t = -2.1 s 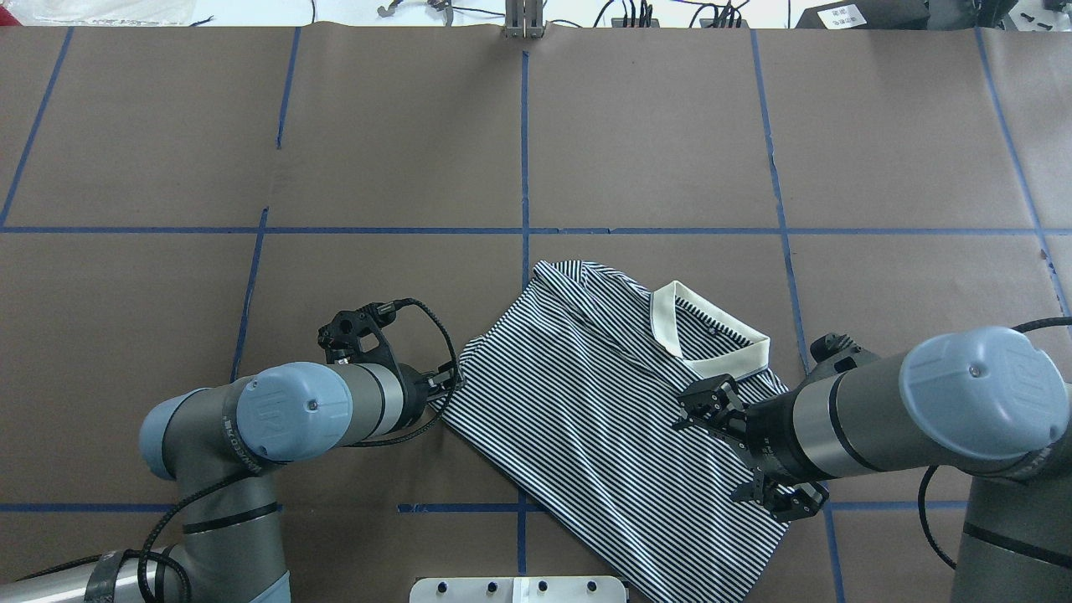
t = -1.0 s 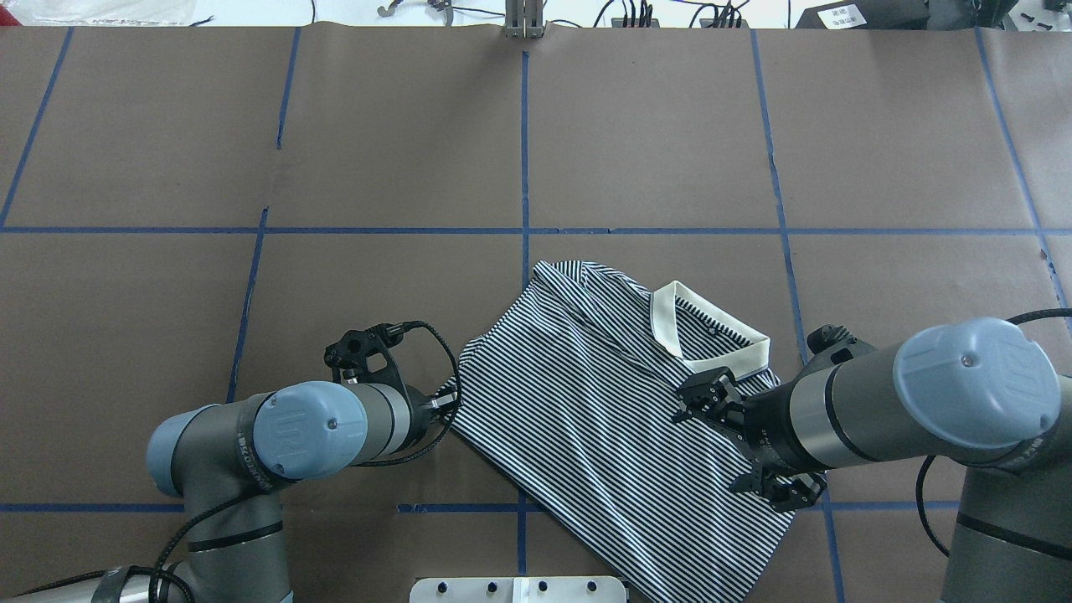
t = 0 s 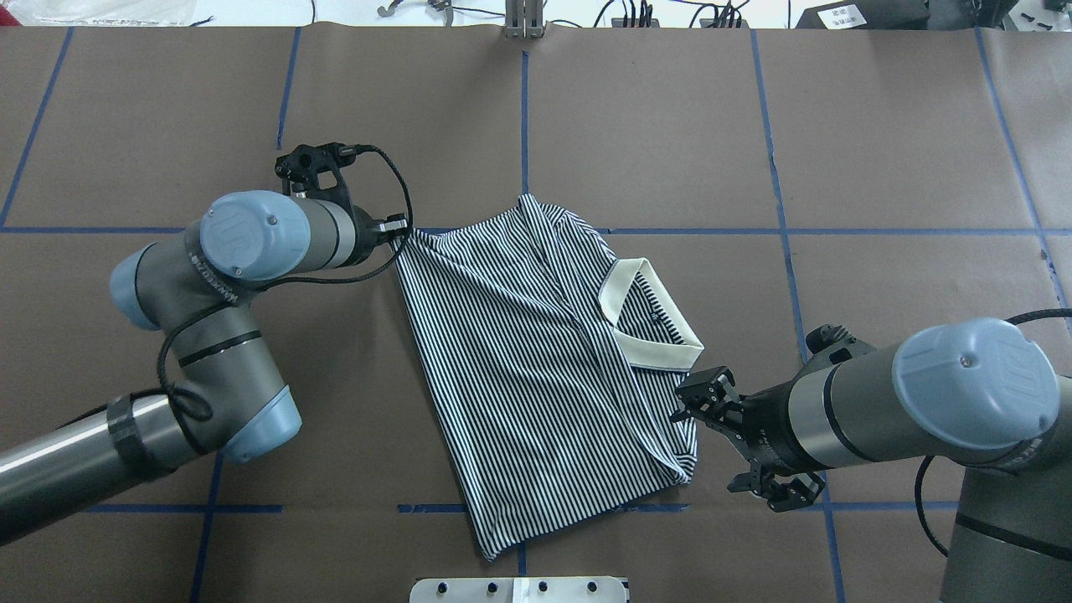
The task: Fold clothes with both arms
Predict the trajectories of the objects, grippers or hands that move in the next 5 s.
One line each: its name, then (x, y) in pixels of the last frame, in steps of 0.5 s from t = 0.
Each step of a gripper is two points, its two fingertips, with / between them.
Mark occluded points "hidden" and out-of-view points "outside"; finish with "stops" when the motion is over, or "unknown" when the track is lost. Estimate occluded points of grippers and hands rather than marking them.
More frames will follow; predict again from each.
striped shirt with cream collar: (539, 365) (505, 313) (482, 288) stops
robot's left gripper: (387, 237)/(388, 237) (391, 161)/(392, 161) (374, 137)/(377, 136) (340, 145)/(370, 137) (328, 154)/(358, 145) (327, 157)/(356, 149) (326, 161)/(355, 153) stops
robot's right gripper: (677, 417)/(729, 480) (675, 408)/(726, 471) (660, 375)/(712, 434) (594, 373)/(653, 412) (559, 395)/(626, 405) (533, 403)/(595, 394) (540, 411)/(594, 396) (598, 421)/(647, 402) (624, 426)/(673, 404) (568, 385)/(608, 369) (549, 361)/(569, 352)

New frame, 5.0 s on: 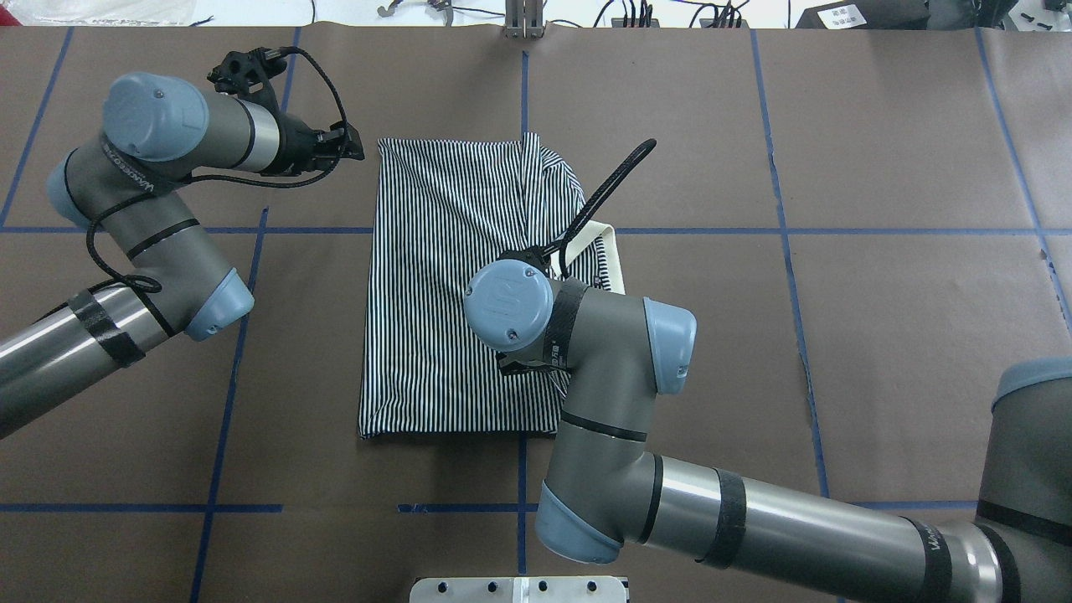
robot's right gripper: (548, 360)/(569, 351) (539, 341)/(561, 332) (534, 338)/(556, 329) (533, 337)/(553, 329) (543, 331)/(544, 331) (550, 322)/(551, 322) (580, 331)/(583, 330) (575, 334)/(620, 318) (612, 327)/(670, 305) (598, 295)/(657, 275) (540, 251)/(597, 233)

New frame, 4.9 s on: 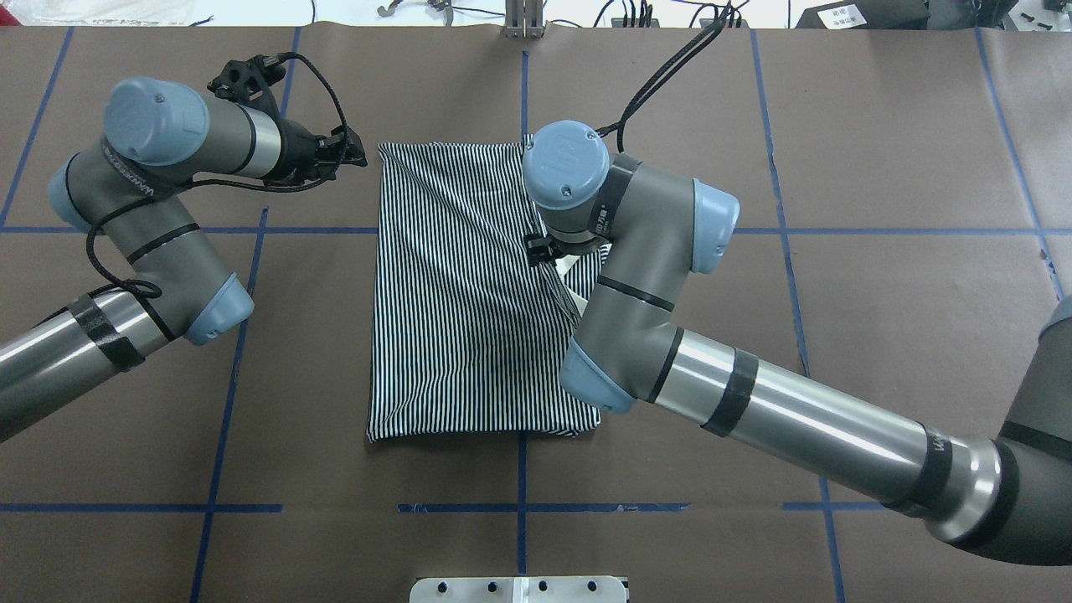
striped shirt with cream collar: (489, 291) (489, 291) (489, 291) (494, 288) (500, 284) (505, 281) stops
robot's right gripper: (554, 259)/(612, 241) (514, 229)/(569, 211) (524, 229)/(577, 209) (528, 232)/(581, 211) (553, 224)/(604, 201) (596, 211)/(647, 187) (605, 193)/(658, 169) (605, 181)/(659, 159) (587, 208)/(645, 194) (580, 293)/(642, 296) (561, 343)/(612, 372)

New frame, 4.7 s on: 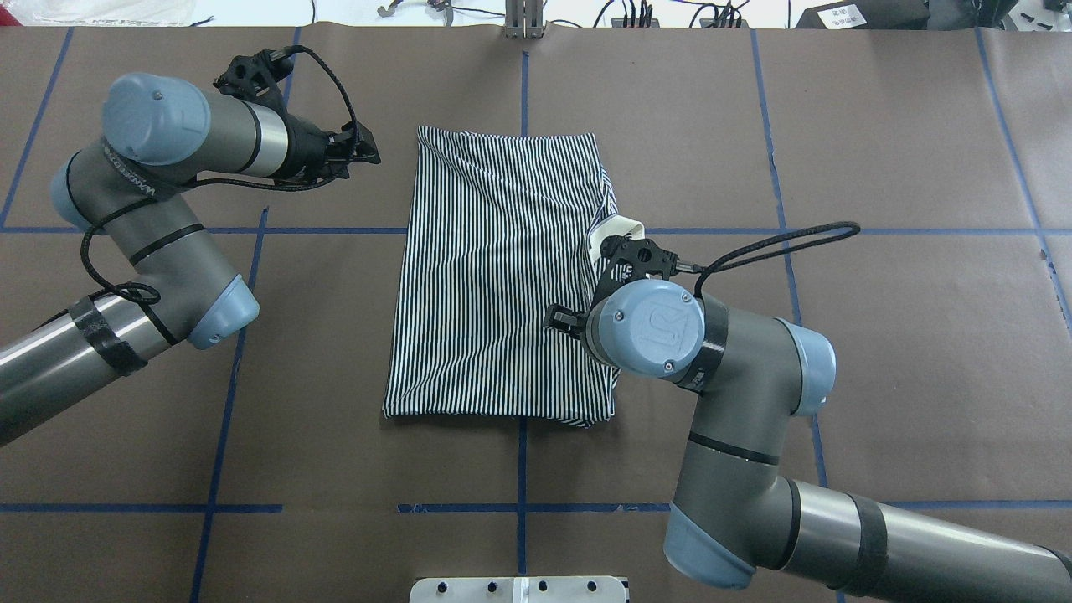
robot's left gripper: (349, 171)/(378, 157) (351, 169)/(380, 155) (351, 168)/(380, 154) (351, 168)/(380, 154) (351, 168)/(380, 154) (350, 168)/(380, 154) (347, 170)/(376, 156) (343, 172)/(372, 158) (355, 185)/(384, 169) (373, 281)/(403, 261) (382, 365)/(413, 345)
robot's right gripper: (567, 324)/(626, 342) (557, 359)/(604, 392) (563, 375)/(609, 409) (564, 377)/(609, 411) (568, 380)/(610, 411) (573, 390)/(604, 412) (574, 395)/(602, 416) (586, 403)/(589, 405) stops

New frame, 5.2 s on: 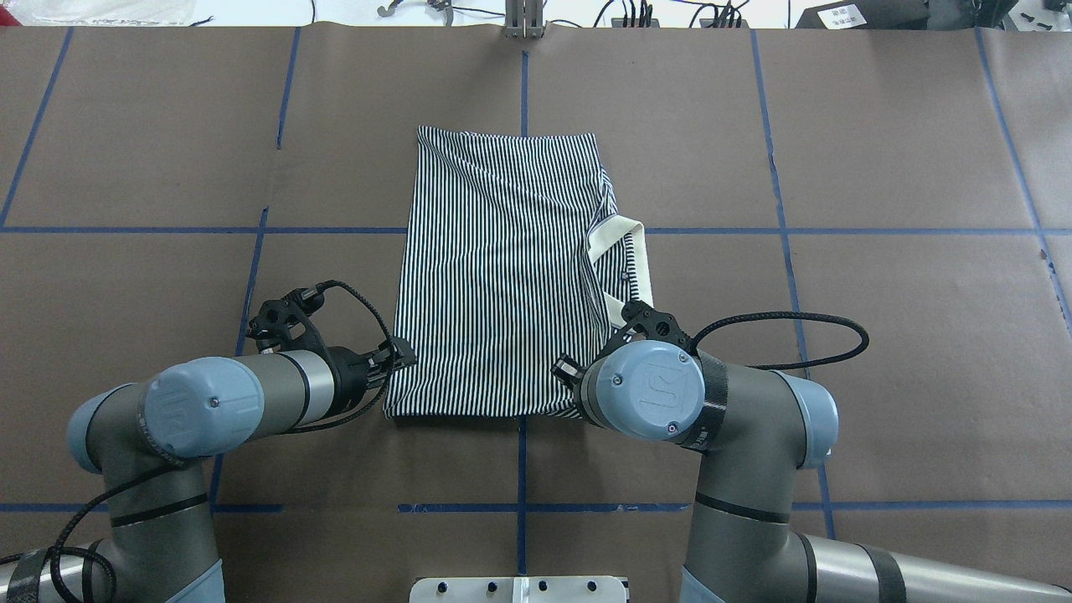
striped shirt with cream collar: (509, 278) (509, 278) (509, 278) (510, 278) (512, 283) (520, 318) (525, 337) (528, 301) (528, 287) (528, 280) (528, 278)
robot's left gripper: (382, 375)/(413, 356) (382, 398)/(413, 379) (386, 411)/(415, 394) (392, 408)/(406, 400) (402, 407)/(403, 407) (418, 451)/(419, 451) (418, 447)/(419, 446) (420, 337)/(421, 337) (413, 275)/(414, 275) (415, 233)/(415, 233) (378, 157)/(408, 145)
robot's right gripper: (585, 395)/(588, 397) (584, 395)/(587, 398) (585, 396)/(588, 398) (588, 396)/(591, 398) (591, 396)/(594, 398) (618, 432)/(621, 434) (626, 414)/(629, 417) (603, 299)/(606, 302) (591, 246)/(594, 248) (577, 212)/(581, 215) (568, 146)/(611, 173)

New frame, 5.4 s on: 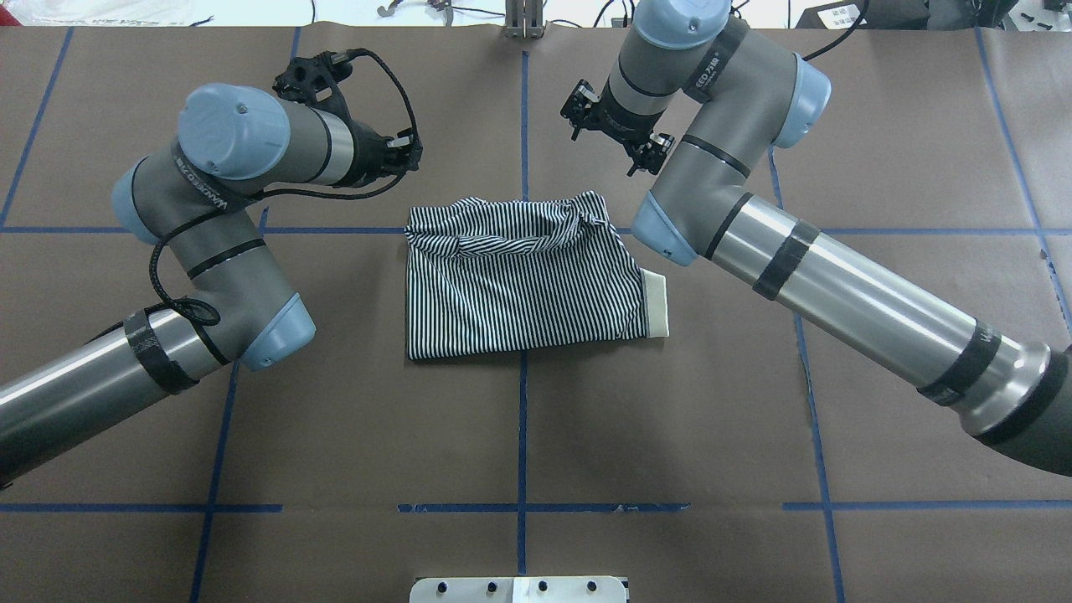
robot's left gripper: (406, 173)/(422, 166) (479, 264)/(480, 264) (491, 277)/(492, 277) (467, 193)/(468, 193) (449, 133)/(449, 133) (413, 158)/(414, 158) (410, 163)/(411, 163) (414, 189)/(414, 189) (453, 257)/(454, 257) (466, 274)/(467, 274) (454, 221)/(455, 221)
robot's right gripper: (579, 139)/(630, 171) (592, 147)/(644, 180) (594, 148)/(645, 181) (602, 158)/(653, 191) (587, 176)/(638, 209) (543, 251)/(587, 275) (547, 260)/(547, 261) (556, 205)/(556, 205) (594, 131)/(594, 131) (638, 129)/(638, 129) (648, 138)/(648, 138)

